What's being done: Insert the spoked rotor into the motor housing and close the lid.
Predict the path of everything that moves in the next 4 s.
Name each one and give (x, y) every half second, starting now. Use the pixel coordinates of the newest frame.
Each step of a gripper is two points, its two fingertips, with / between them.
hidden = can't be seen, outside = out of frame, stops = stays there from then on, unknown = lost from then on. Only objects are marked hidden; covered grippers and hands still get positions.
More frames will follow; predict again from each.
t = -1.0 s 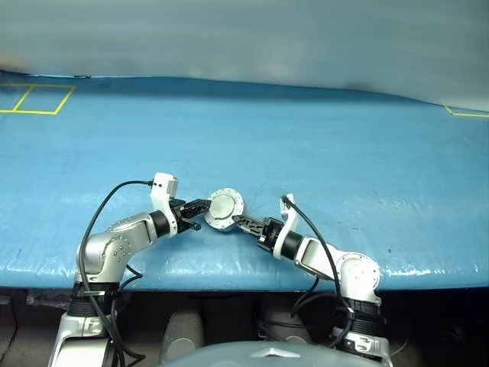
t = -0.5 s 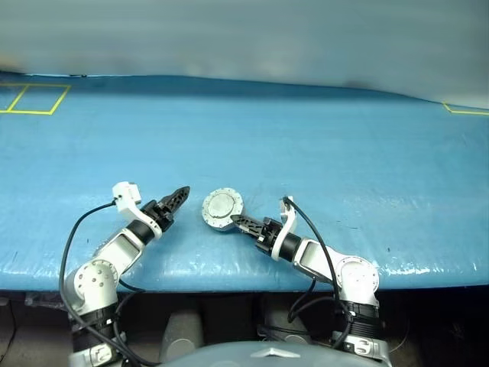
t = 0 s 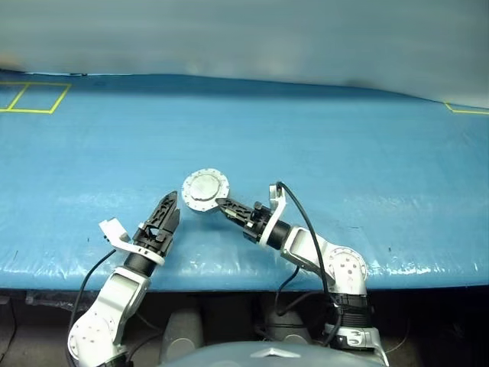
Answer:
round silver motor housing with lid: (206, 191) (193, 190) (181, 190) (170, 169) (171, 143) (166, 146) (166, 151) stops
left gripper: (176, 191)/(180, 209) (178, 186)/(181, 205) (180, 181)/(182, 201) (172, 161)/(174, 178) (174, 135)/(175, 148) (173, 138)/(173, 151) (173, 199)/(161, 211) (163, 216)/(129, 215) (165, 206)/(128, 204)
right gripper: (215, 200)/(218, 208) (210, 203)/(216, 211) (205, 205)/(214, 215) (213, 212)/(234, 201) (223, 213)/(249, 193) (222, 219)/(248, 199) (225, 213)/(252, 200) (240, 202)/(269, 190) (241, 200)/(270, 189)

